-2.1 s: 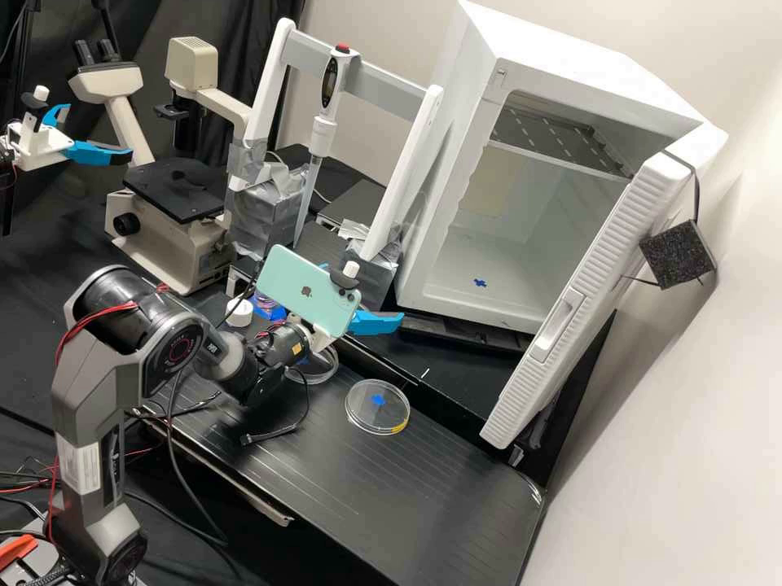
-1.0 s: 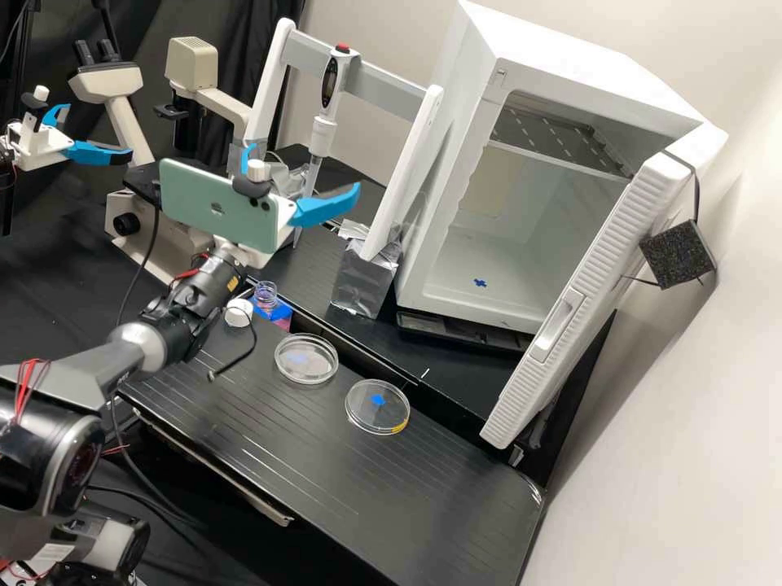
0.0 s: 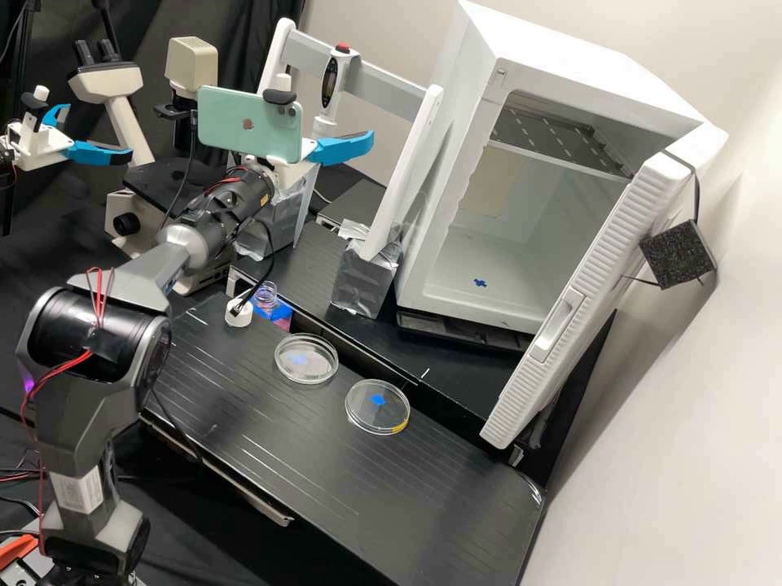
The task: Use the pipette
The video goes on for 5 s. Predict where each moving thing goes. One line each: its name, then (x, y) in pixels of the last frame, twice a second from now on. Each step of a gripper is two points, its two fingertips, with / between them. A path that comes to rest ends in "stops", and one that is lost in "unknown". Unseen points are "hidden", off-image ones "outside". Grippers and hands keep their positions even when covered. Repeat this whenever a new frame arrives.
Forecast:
robot's right gripper: (369, 138)/(283, 114) (373, 138)/(289, 112) (348, 130)/(326, 122) (347, 129)/(325, 122) (349, 127)/(327, 119) (336, 125)/(314, 119) (336, 126)/(314, 120) (337, 127)/(315, 122) (340, 127)/(318, 121) (348, 124)/(326, 116) (352, 120)/(329, 110)

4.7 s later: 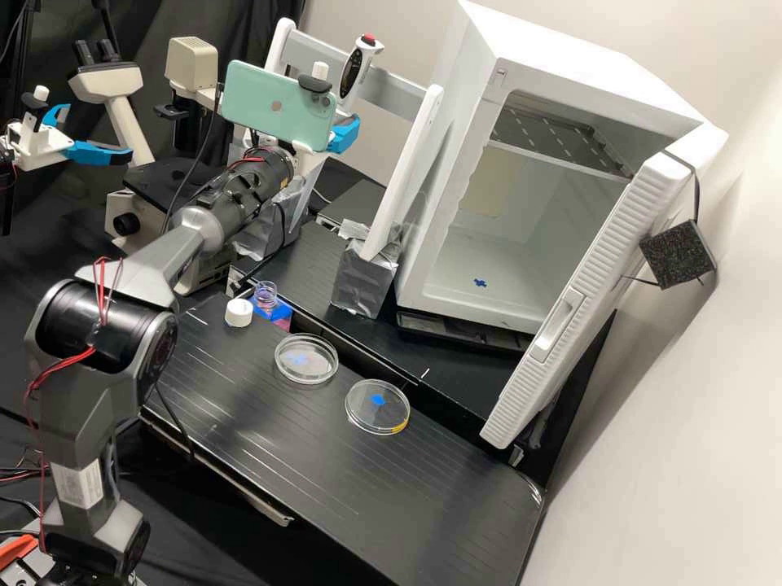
white pipette with red button: (334, 126) (325, 137) (314, 149) (304, 165) (302, 183) (302, 197) (296, 206) (286, 216) (282, 226) stops
robot's right gripper: (354, 118)/(331, 109) (345, 133)/(322, 124) (340, 141)/(316, 131) (323, 162)/(299, 153) (326, 173)/(303, 164) (324, 189)/(301, 180) (315, 188)/(292, 178) (304, 209)/(281, 200) (300, 219)/(278, 210) (294, 219)/(272, 211) (299, 213)/(277, 204)

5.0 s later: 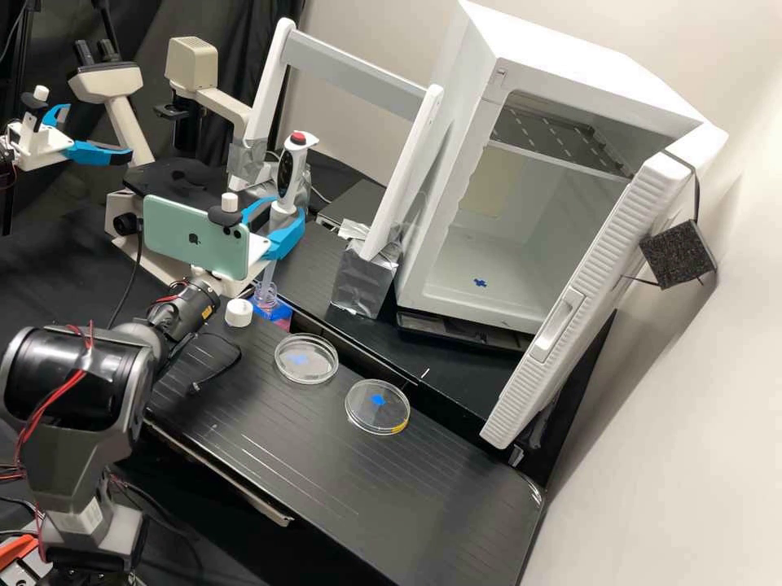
white pipette with red button: (280, 223) (283, 206) (301, 216) (319, 226) (332, 242) (336, 262) (330, 254) (299, 198) (289, 120) (327, 107) (325, 107)
robot's right gripper: (299, 213)/(277, 204) (304, 196)/(280, 187) (305, 174)/(279, 164) (332, 195)/(305, 183) (362, 235)/(335, 220) (360, 257)/(334, 241) (359, 256)/(333, 241) (303, 167)/(272, 158) (319, 115)/(291, 110) (359, 98)/(333, 91) (347, 95)/(322, 89)

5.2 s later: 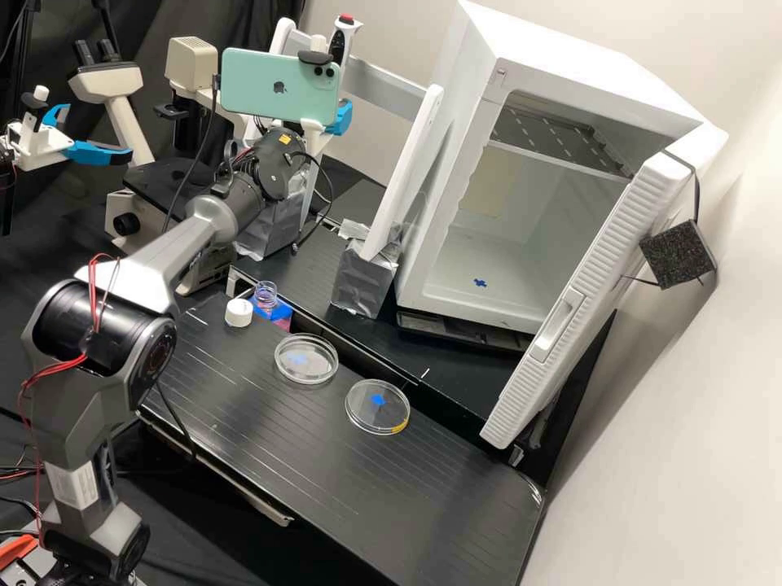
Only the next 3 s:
white pipette with red button: (324, 112) (324, 129) (323, 132) stops
robot's right gripper: (349, 104)/(325, 98) (349, 121)/(326, 115) (348, 127)/(325, 121) (347, 128)/(324, 123) (377, 137)/(288, 115) (371, 148)/(281, 128) (378, 170)/(281, 131)

